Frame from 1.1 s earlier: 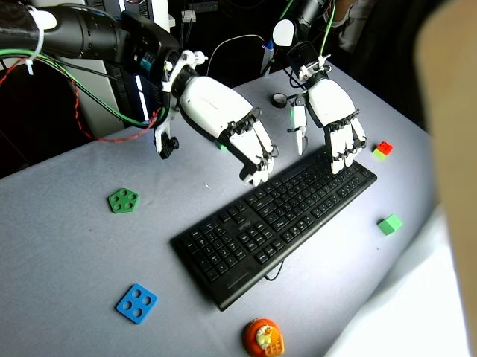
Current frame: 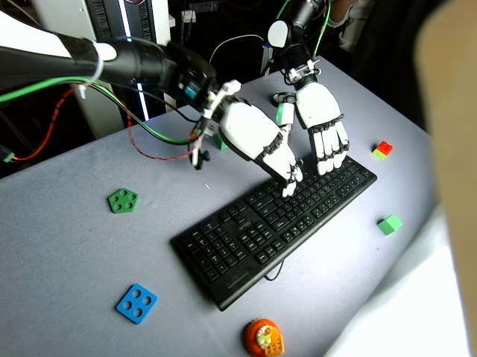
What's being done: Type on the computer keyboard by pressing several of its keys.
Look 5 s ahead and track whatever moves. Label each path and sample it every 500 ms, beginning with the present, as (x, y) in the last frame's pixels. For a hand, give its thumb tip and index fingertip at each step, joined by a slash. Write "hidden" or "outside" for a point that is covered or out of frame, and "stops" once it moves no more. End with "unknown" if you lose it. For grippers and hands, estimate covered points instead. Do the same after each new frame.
left white robot hand: (253, 164)/(299, 179) (265, 176)/(303, 193) (265, 177)/(303, 193) (265, 177)/(304, 194) (265, 178)/(299, 194) (262, 178)/(301, 196) (251, 176)/(296, 198) (233, 174)/(280, 197) stops
right white robot hand: (285, 147)/(321, 174) (286, 151)/(321, 176) (288, 152)/(320, 176) (288, 151)/(319, 176) (288, 151)/(320, 176) (293, 154)/(326, 177) (298, 159)/(335, 179) (297, 161)/(339, 179) (301, 159)/(347, 177) (307, 157)/(356, 175) (312, 154)/(364, 173)

